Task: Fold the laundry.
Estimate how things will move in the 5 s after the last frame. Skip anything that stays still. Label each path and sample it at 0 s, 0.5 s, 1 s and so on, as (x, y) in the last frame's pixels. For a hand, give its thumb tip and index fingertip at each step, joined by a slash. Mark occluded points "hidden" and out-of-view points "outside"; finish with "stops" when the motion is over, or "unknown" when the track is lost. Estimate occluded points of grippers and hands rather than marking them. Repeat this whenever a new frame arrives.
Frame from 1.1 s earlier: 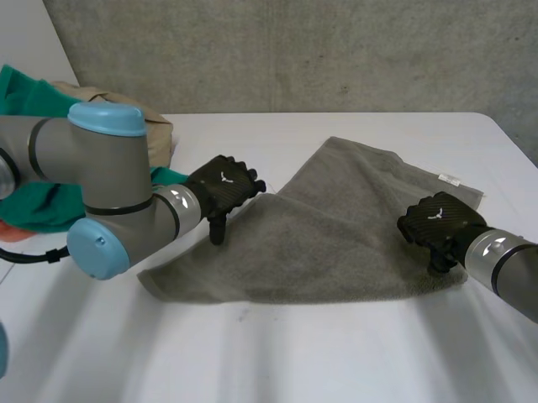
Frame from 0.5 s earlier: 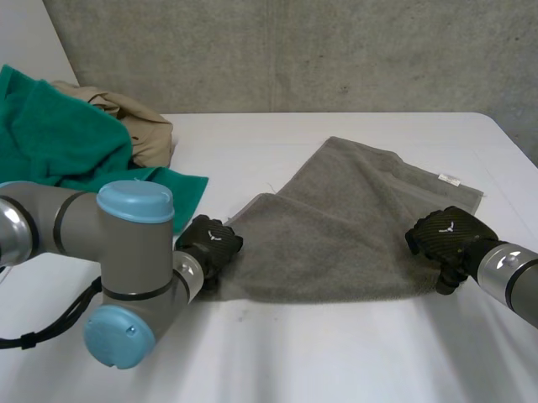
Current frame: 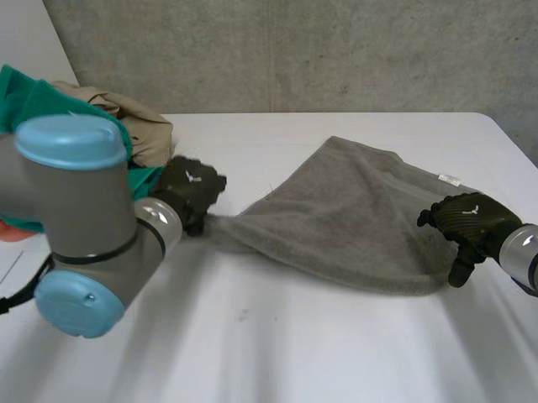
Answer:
gray towel: (350, 218) (348, 215) (288, 205) (302, 234) (306, 230) (307, 227) (310, 223) (310, 219) (290, 212) (243, 192) (243, 186)
left robot hand: (197, 230)/(208, 213) (198, 203)/(205, 190) (150, 160)/(163, 143) (177, 196)/(189, 170) (211, 251)/(232, 210) (224, 278)/(244, 251) (222, 262)/(238, 244) (215, 234)/(226, 222) (182, 155)/(191, 138) (142, 92)/(153, 69) (136, 88)/(143, 67)
right robot hand: (455, 282)/(420, 223) (432, 282)/(409, 266) (446, 165)/(435, 153) (366, 211)/(356, 197) (362, 236)/(349, 216) (366, 255)/(349, 234) (365, 259)/(348, 236) (374, 259)/(356, 229) (412, 249)/(395, 197) (417, 265)/(401, 223) (446, 249)/(429, 213)

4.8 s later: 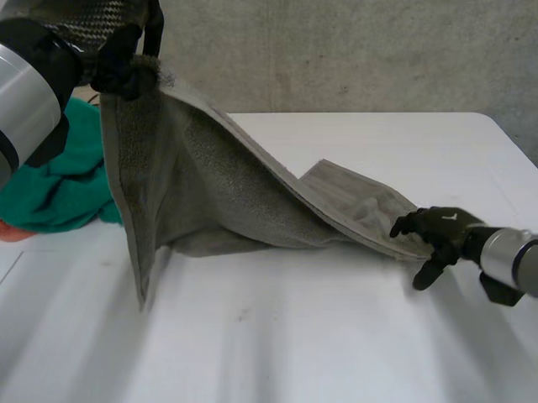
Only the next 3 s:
gray towel: (239, 188) (249, 183) (274, 173) (299, 164) (321, 167) (327, 222) (331, 255)
left robot hand: (143, 82)/(151, 59) (124, 97)/(129, 81) (135, 114)/(140, 100) (146, 131)/(151, 119) (154, 162)/(160, 151) (148, 249)/(164, 233) (145, 301)/(166, 282)
right robot hand: (418, 285)/(393, 235) (488, 195)/(484, 179) (478, 188)/(473, 174) (468, 180)/(463, 169) (468, 188)/(460, 177) (507, 253)/(491, 241) (530, 292)/(509, 280)

